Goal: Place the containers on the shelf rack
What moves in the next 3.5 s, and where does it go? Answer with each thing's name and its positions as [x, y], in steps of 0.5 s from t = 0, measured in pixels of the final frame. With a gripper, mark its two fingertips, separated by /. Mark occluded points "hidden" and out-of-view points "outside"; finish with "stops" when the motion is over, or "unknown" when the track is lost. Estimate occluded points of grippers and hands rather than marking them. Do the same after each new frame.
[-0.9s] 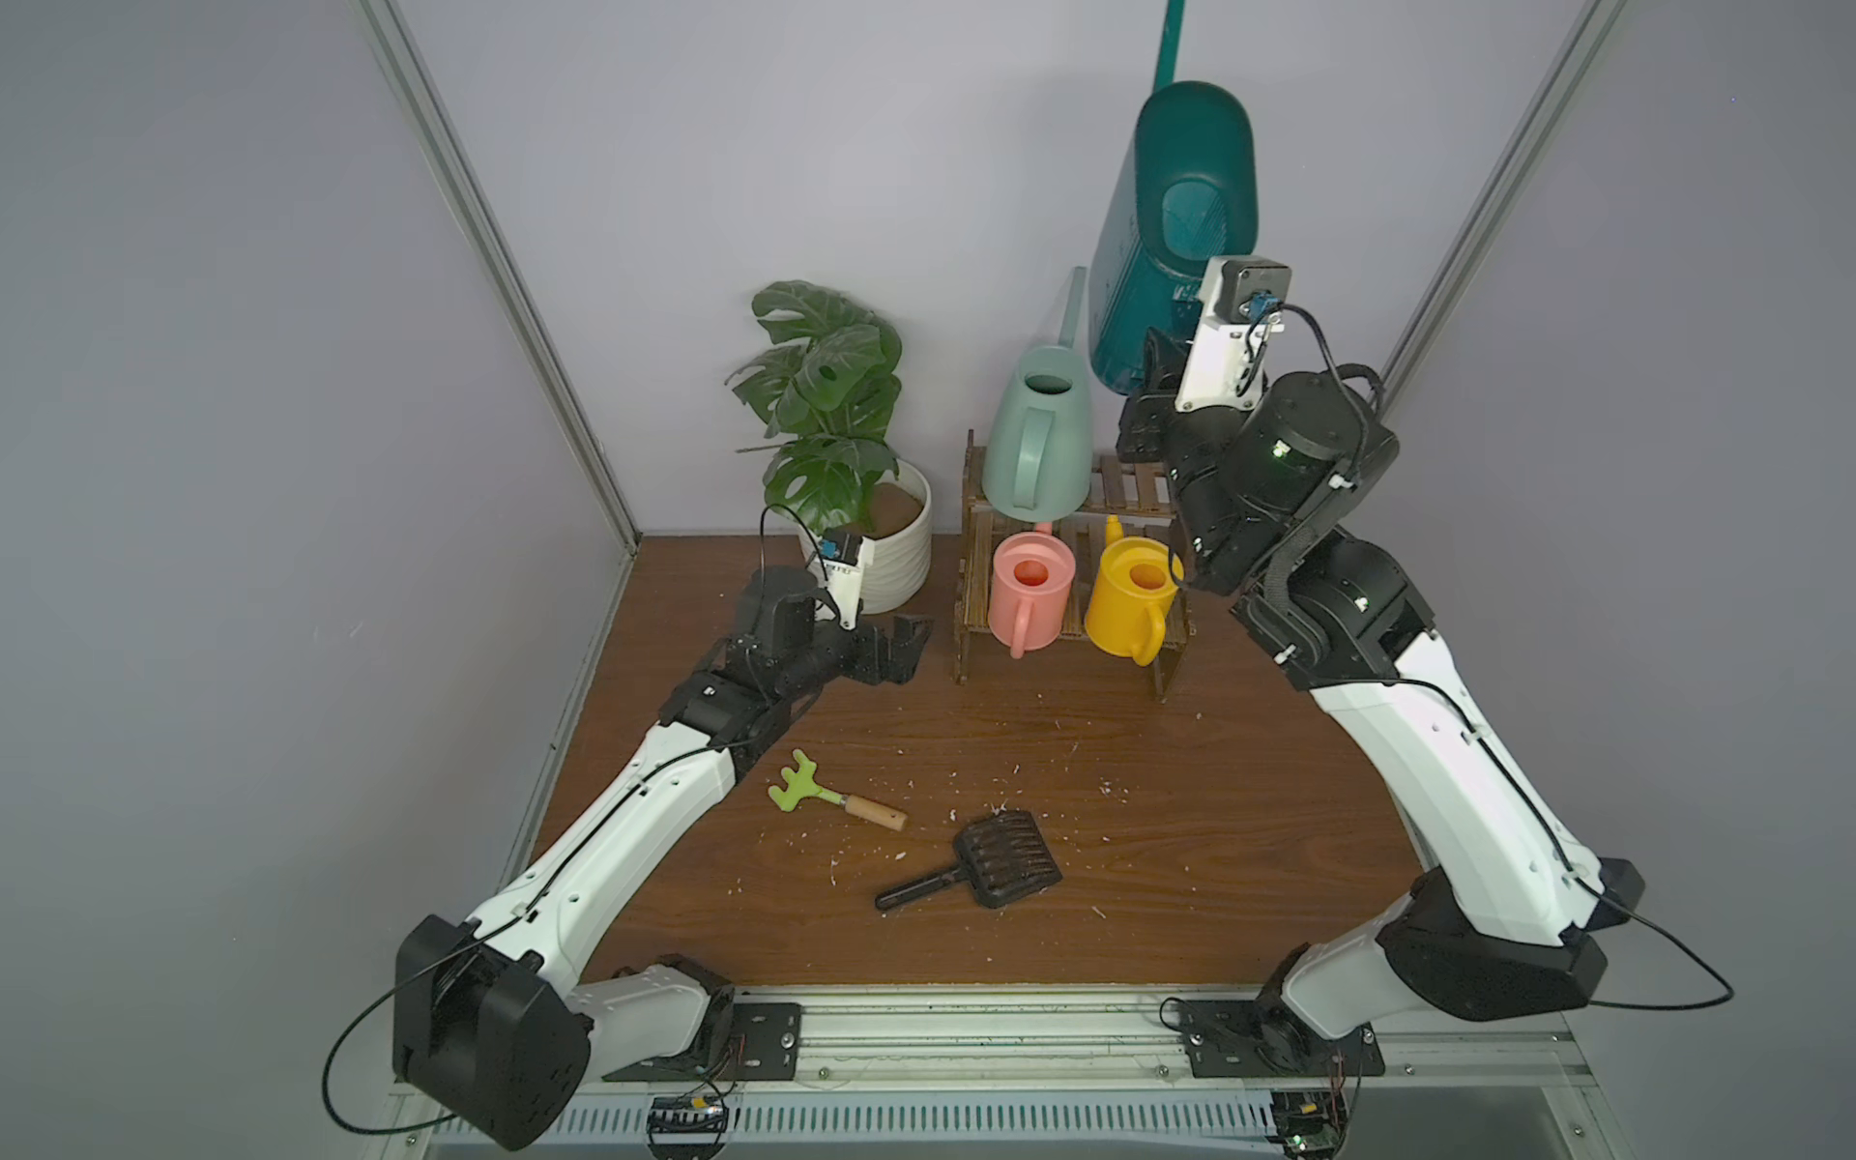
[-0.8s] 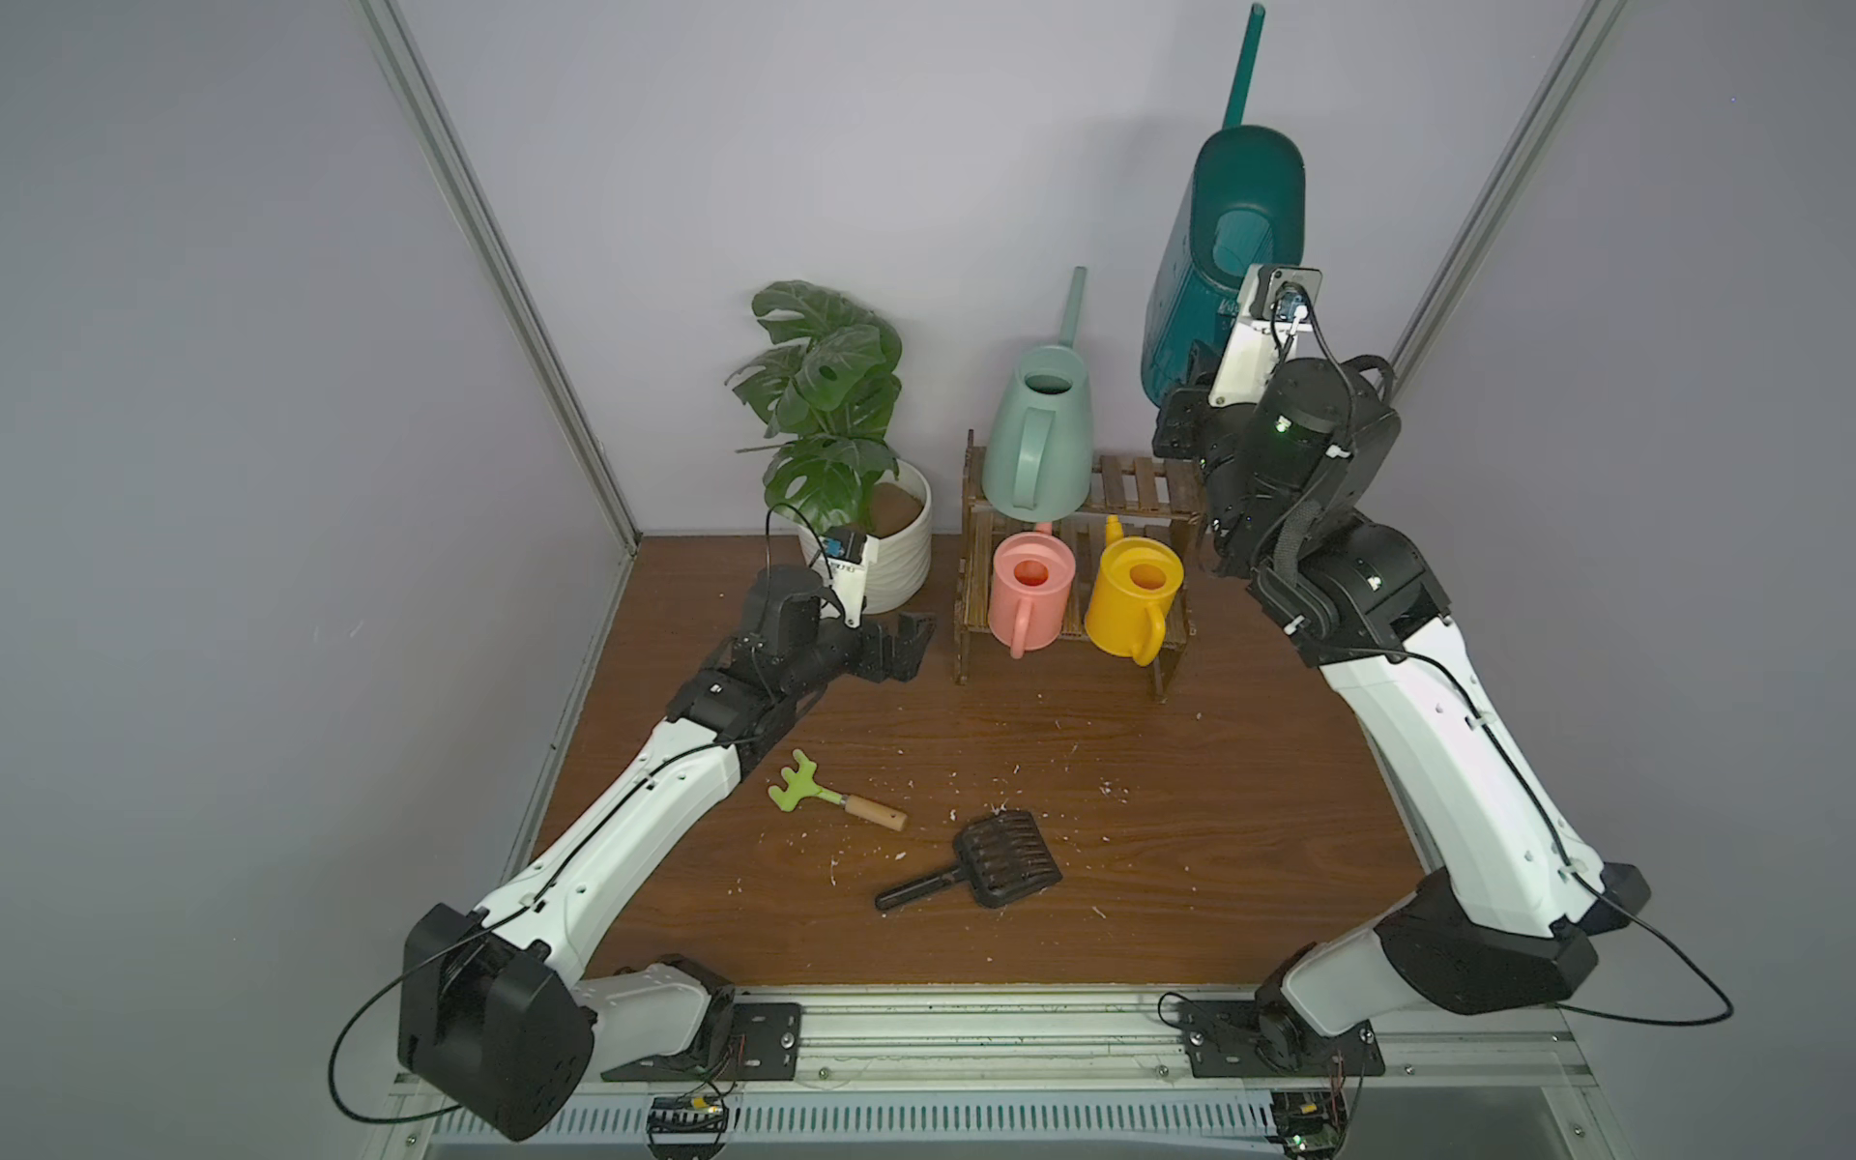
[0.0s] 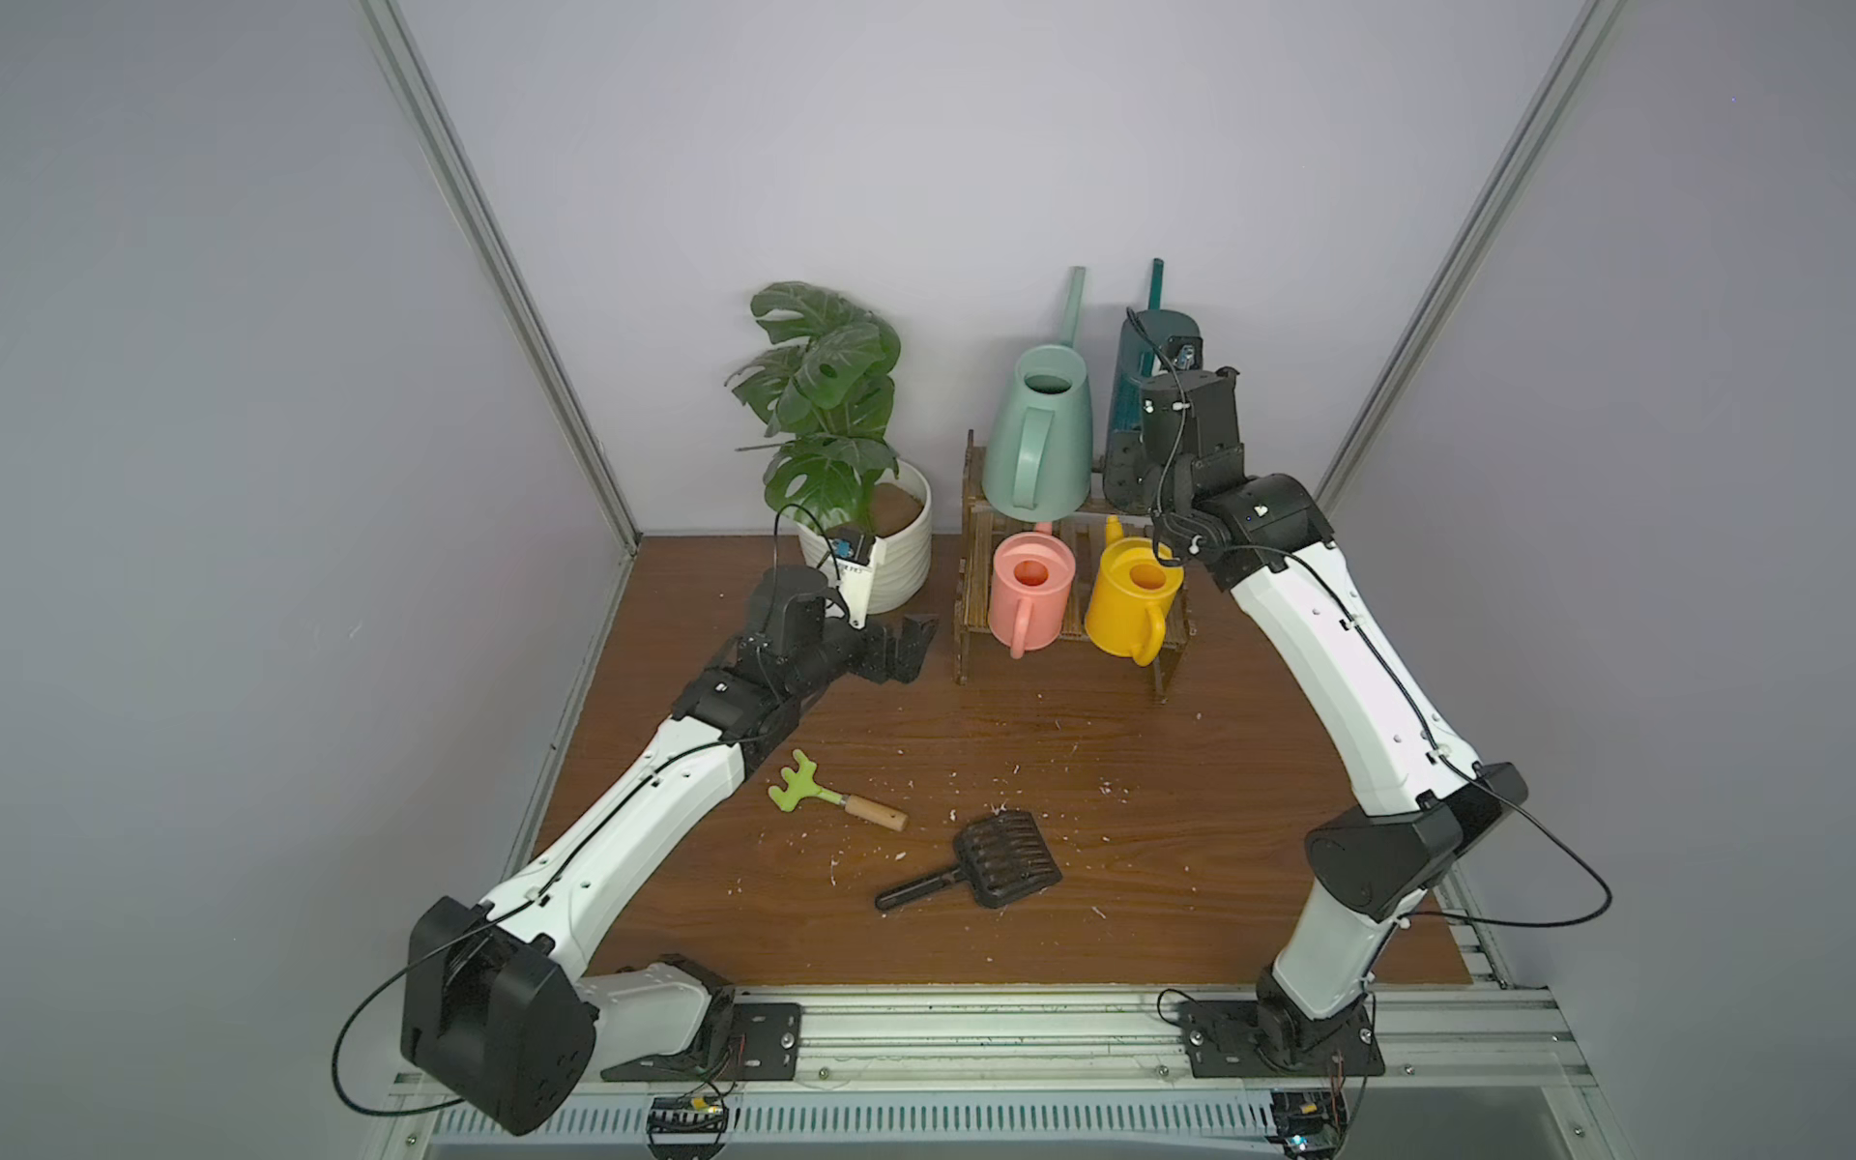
robot's left gripper: [872, 599]/[938, 624] [873, 599]/[938, 625] [874, 601]/[939, 626] [869, 599]/[935, 625] [747, 609]/[821, 616] [727, 695]/[797, 698] [707, 695]/[778, 692] unknown
robot's right gripper: [1141, 437]/[1158, 439] [1150, 454]/[1166, 456] [1156, 457]/[1178, 459] [1155, 451]/[1202, 457] [1213, 529]/[1306, 540] [1229, 687]/[1308, 707] [1209, 682]/[1283, 696] unknown

